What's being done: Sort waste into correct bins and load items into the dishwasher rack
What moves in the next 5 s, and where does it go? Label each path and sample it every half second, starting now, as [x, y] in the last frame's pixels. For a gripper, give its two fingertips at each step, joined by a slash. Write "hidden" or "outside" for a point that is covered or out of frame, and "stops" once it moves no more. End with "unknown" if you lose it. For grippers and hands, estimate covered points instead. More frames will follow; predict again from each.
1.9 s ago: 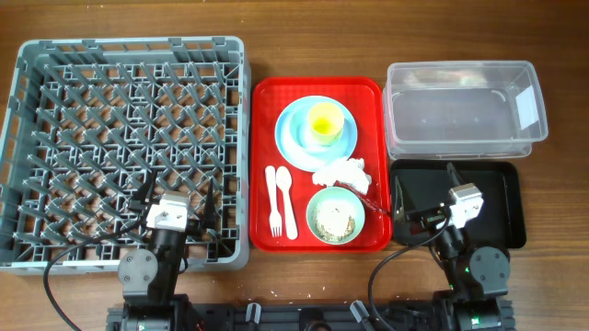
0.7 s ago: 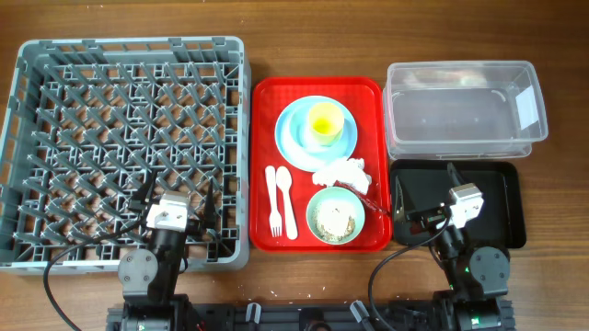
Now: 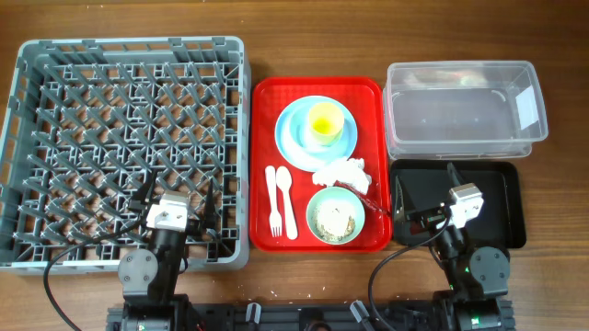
white plastic spoon: [287, 201] [287, 201] [287, 201] [287, 201] [287, 201] [287, 201] [290, 203] [294, 207] [257, 171] [229, 144] hidden
robot's left gripper: [156, 170]/[208, 179] [157, 170]/[208, 179] [136, 161]/[186, 175] [241, 156]/[241, 156] [286, 193]/[292, 192] [284, 194]/[290, 194] [291, 193]/[293, 193] [295, 201]/[299, 201] [282, 172]/[282, 172] [221, 136]/[222, 136] [211, 135]/[237, 135]

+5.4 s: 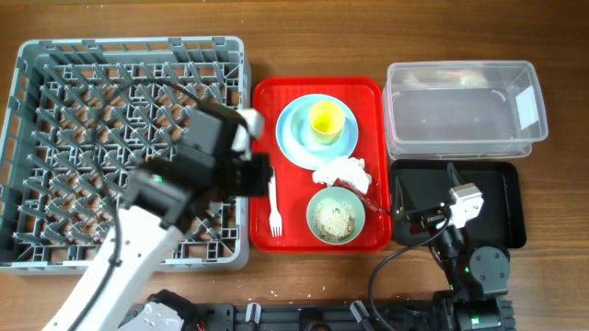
white plastic fork: [273, 201] [273, 201] [273, 201] [273, 201] hidden [280, 185] [280, 185] [282, 186] hidden [271, 166] [274, 182]
robot's left gripper: [271, 173]/[271, 173] [286, 206]/[291, 206] [274, 199]/[285, 198] [272, 200]/[275, 199] [247, 146]/[247, 146] [286, 177]/[297, 178] [281, 203]/[299, 204] [288, 203]/[288, 203] [276, 188]/[297, 187] [271, 171]/[280, 170] [278, 185]/[279, 185]

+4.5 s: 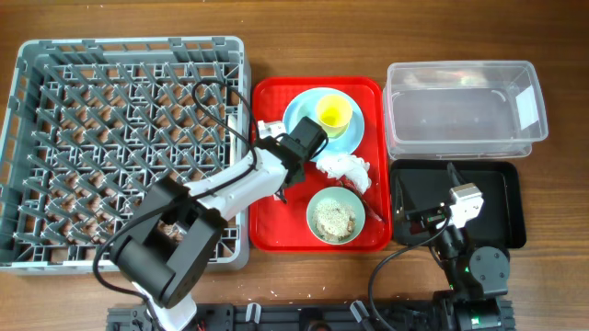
white plastic fork: [271, 166] [274, 182] [287, 180] hidden hidden hidden [214, 154] stops
robot's left gripper: [271, 171]/[280, 170] [278, 185]/[279, 185] [276, 162]/[287, 161] [287, 198]/[295, 197] [292, 198]/[292, 198] [197, 151]/[197, 151] [196, 173]/[214, 171] [152, 146]/[202, 125] stops
robot's right gripper: [400, 177]/[448, 165] [400, 177]/[448, 165] [400, 177]/[448, 165] [400, 177]/[448, 165] [400, 177]/[448, 165] [400, 177]/[448, 165] [400, 177]/[448, 165] [399, 177]/[447, 165] [422, 158]/[478, 152] [372, 199]/[374, 199] [362, 220]/[364, 221]

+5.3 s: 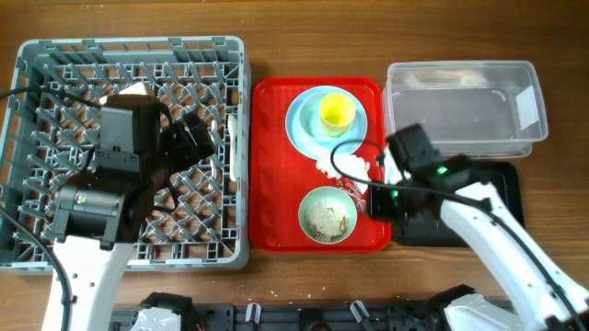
red wrapper: [354, 194] [352, 192] hidden hidden hidden hidden [433, 128] stops
crumpled white napkin: [345, 170] [345, 170] [348, 169] [352, 167] [357, 166] [354, 168] [352, 170] [357, 163] [357, 158] [357, 160] [390, 145]
robot's right gripper: [366, 213]/[372, 214] [365, 211]/[384, 208] [369, 205]/[373, 204] [418, 131]/[418, 131] [397, 124]/[436, 136] [344, 162]/[382, 166] [341, 180]/[351, 181] [372, 147]/[374, 147] [335, 175]/[366, 176] [340, 177]/[360, 178] [368, 154]/[368, 154]

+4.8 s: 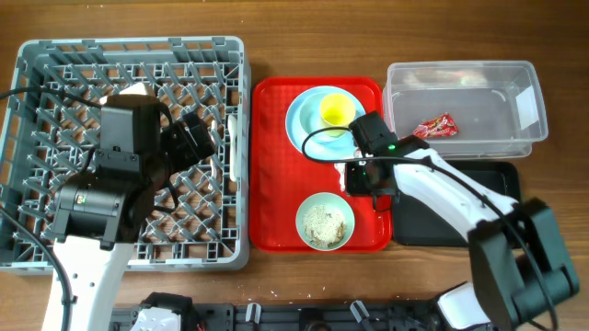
crumpled white napkin: [357, 164] [456, 109] [441, 121] stops
green bowl: [325, 222] [325, 222] [325, 222] hidden hidden [327, 220] [342, 208] [355, 201] [360, 206] [388, 199] [427, 189]
rice and food scraps: [324, 226] [324, 226] [324, 226] hidden hidden hidden hidden hidden hidden hidden [451, 199]
robot's right gripper: [358, 187]/[358, 187] [434, 122]/[450, 129] [384, 170]/[419, 185] [290, 218]/[292, 218] [288, 244]/[292, 243] [295, 250]/[300, 247] [333, 228]/[334, 227] [311, 215]/[334, 207] [329, 212]/[335, 211] [341, 207]/[341, 207] [434, 175]/[434, 175]

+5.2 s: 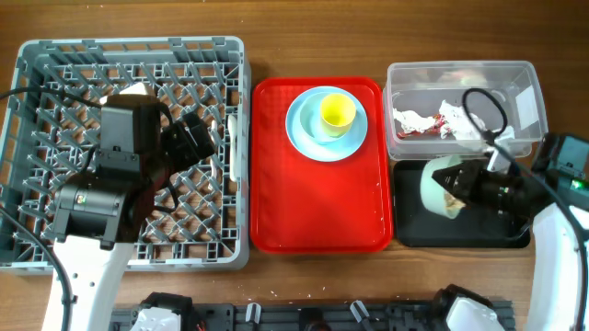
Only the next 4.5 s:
green bowl: [442, 187] [410, 189] [453, 176] [462, 175] [429, 182] [369, 197] [321, 218] stops
rice and food scraps: [451, 199] [428, 213] [439, 207] [448, 207] [449, 208] stops
robot's right gripper: [435, 175]/[435, 175] [413, 180]/[413, 180] [463, 169]/[463, 169] [481, 165]/[481, 165] [479, 163]/[479, 163] [356, 191]/[356, 191] [292, 217]/[304, 216] [410, 155]/[460, 173] [530, 176]/[571, 222] [540, 164]/[581, 211]

